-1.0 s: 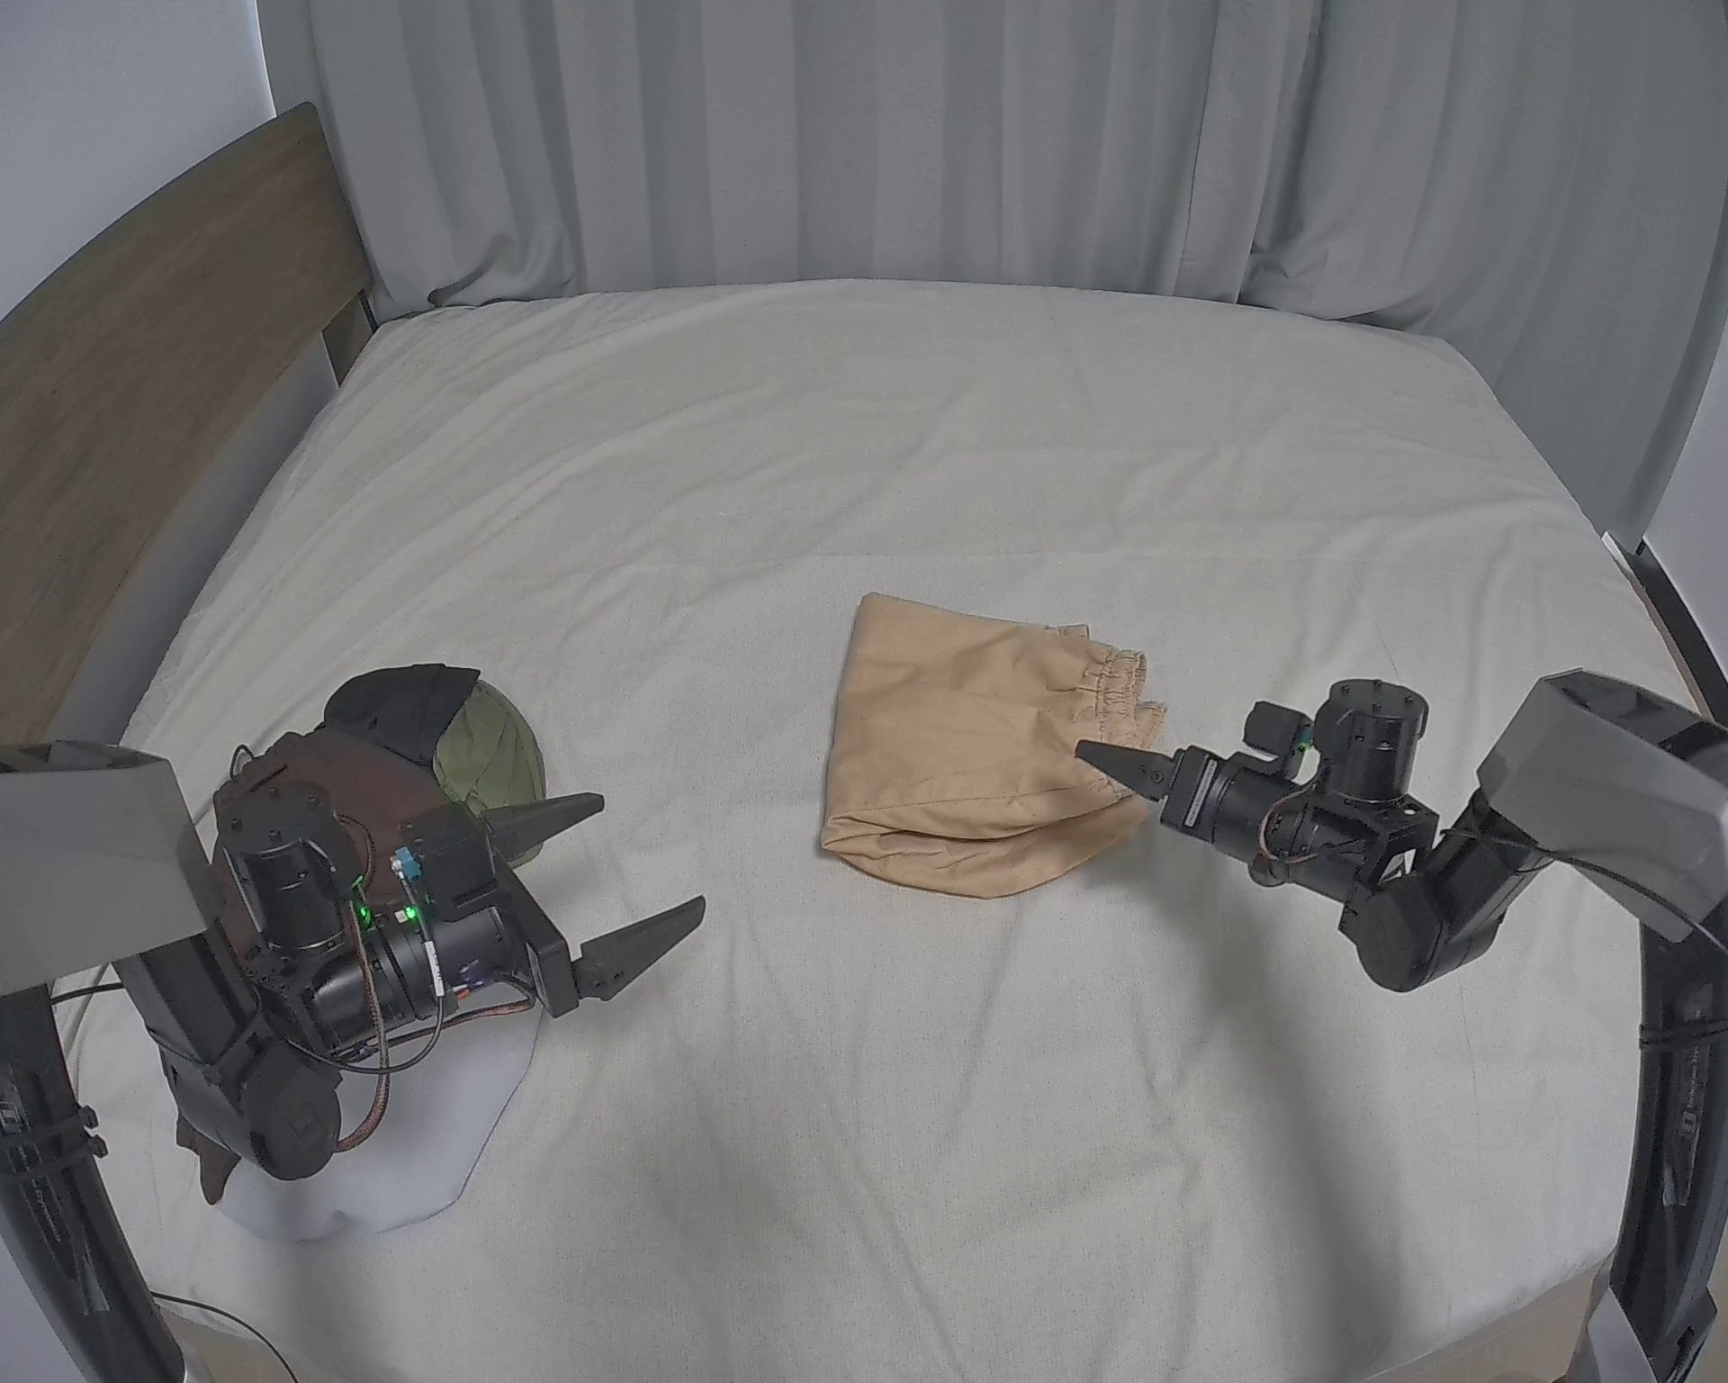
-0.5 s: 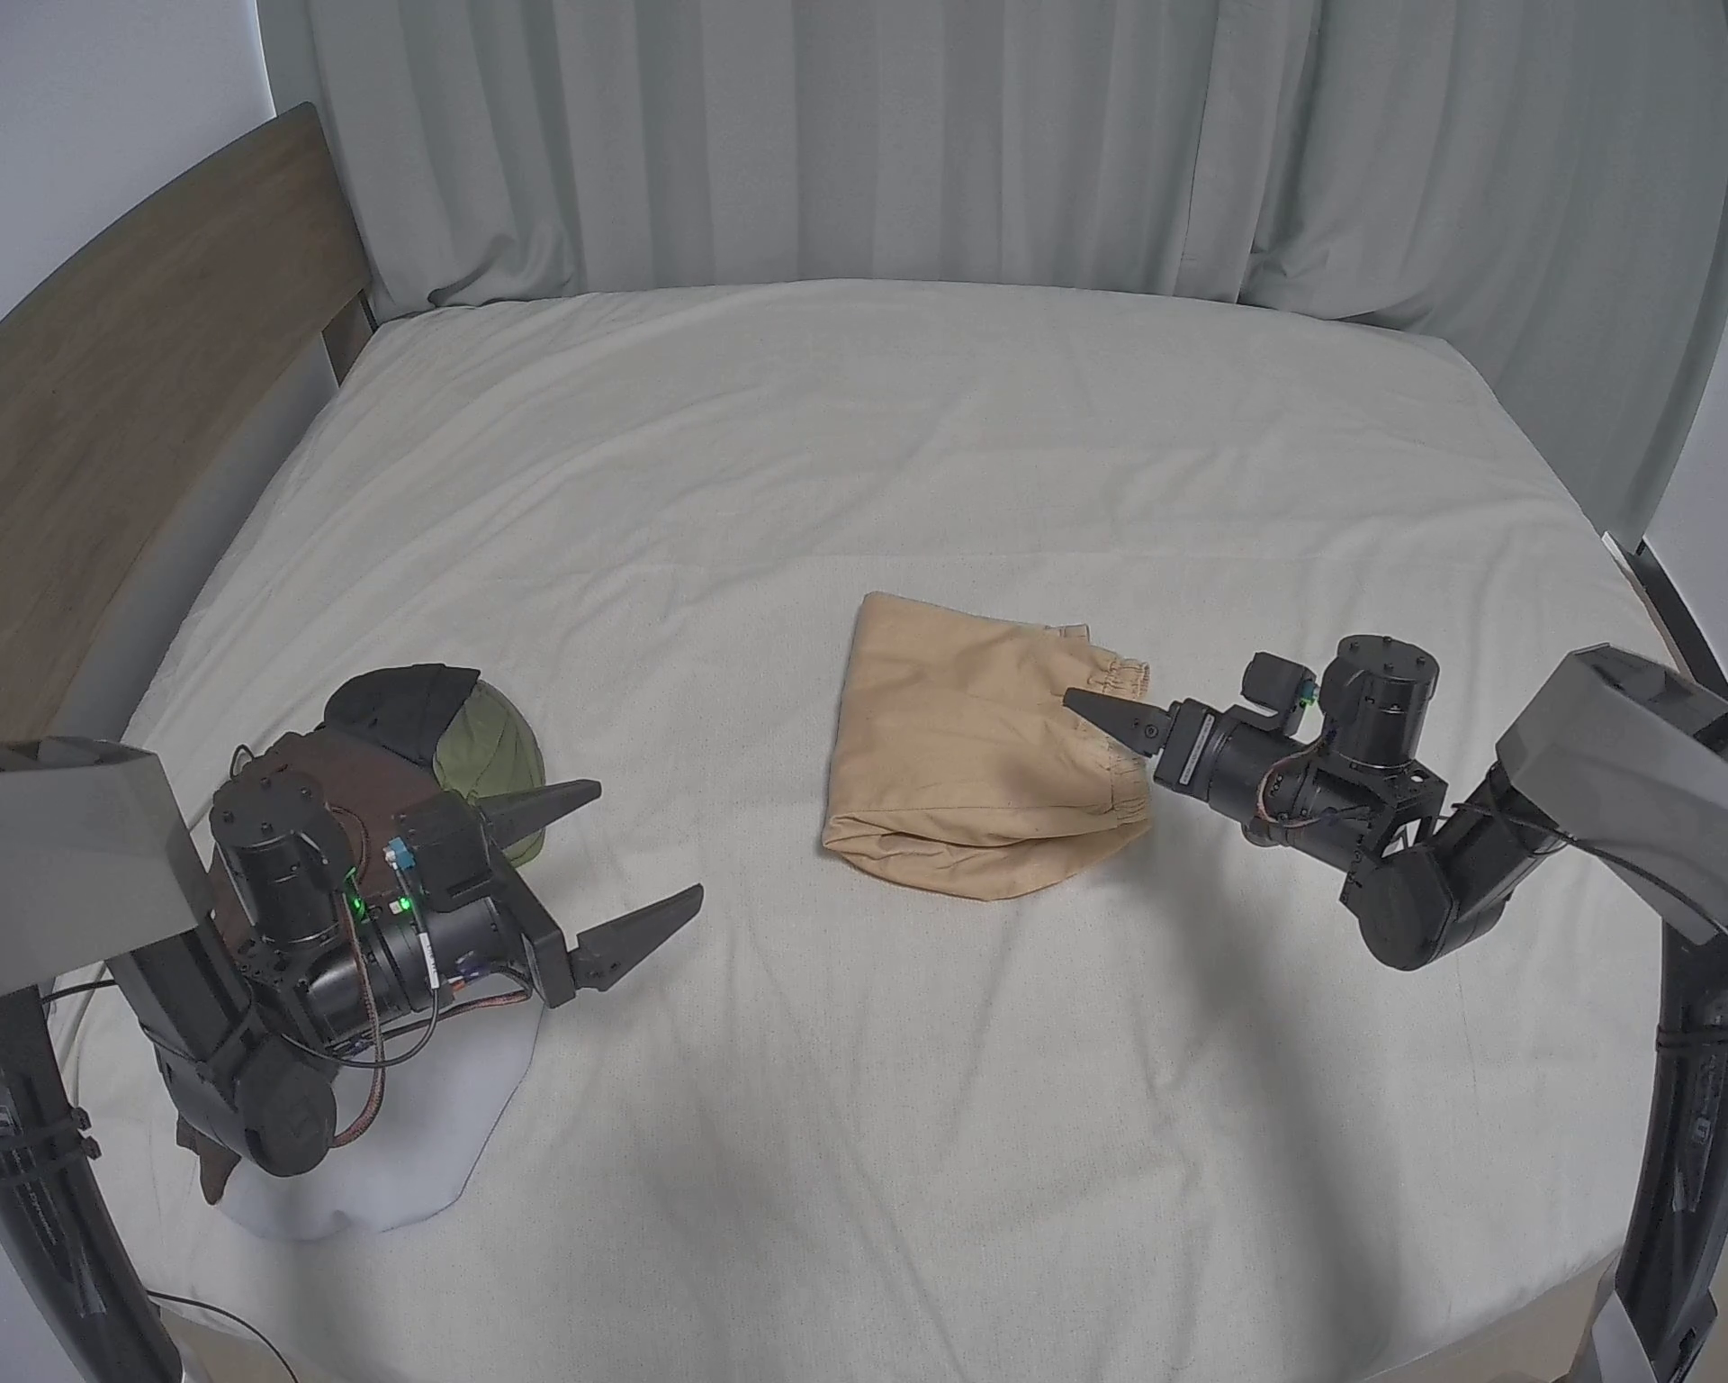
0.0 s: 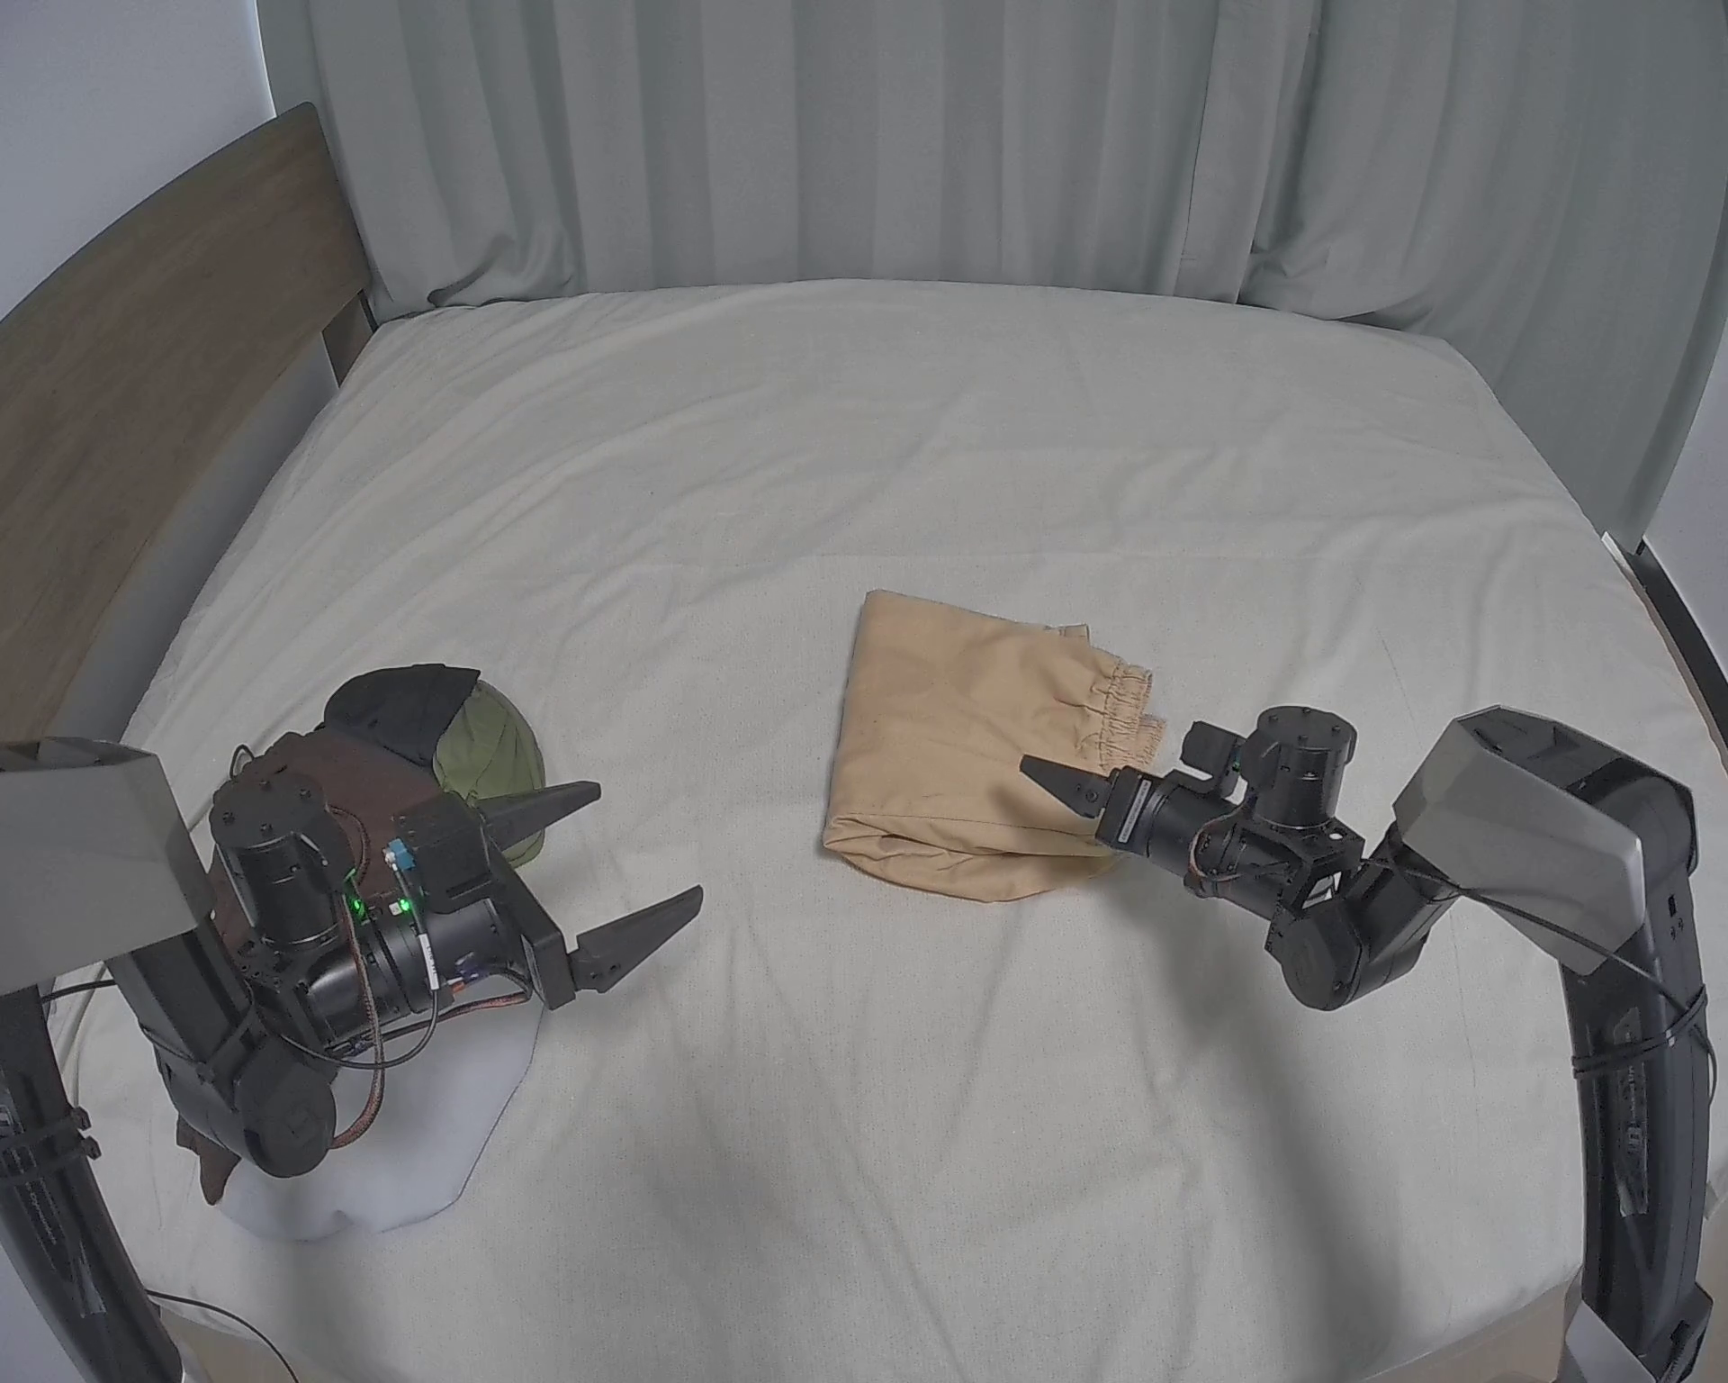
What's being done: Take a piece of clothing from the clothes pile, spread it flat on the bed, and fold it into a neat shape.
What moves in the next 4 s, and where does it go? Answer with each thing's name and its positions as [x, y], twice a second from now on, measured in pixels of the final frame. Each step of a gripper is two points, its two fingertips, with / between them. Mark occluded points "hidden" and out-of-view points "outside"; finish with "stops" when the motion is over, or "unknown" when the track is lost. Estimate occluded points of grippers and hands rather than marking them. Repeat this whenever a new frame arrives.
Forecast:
robot's left gripper: [600, 796]/[697, 897] [598, 799]/[695, 901] [572, 741]/[669, 873] [447, 745]/[547, 958] [294, 822]/[407, 1018] [148, 921]/[267, 1117] [108, 1094]/[240, 1294] [104, 1129]/[239, 1278] [85, 1149]/[217, 1241]
robot's right gripper: [1028, 759]/[1100, 779] [1028, 788]/[1101, 807] [1142, 717]/[1235, 707] [1422, 638]/[1504, 613] [1663, 720]/[1710, 635] outside outside [1630, 1181]/outside [1645, 1140]/outside

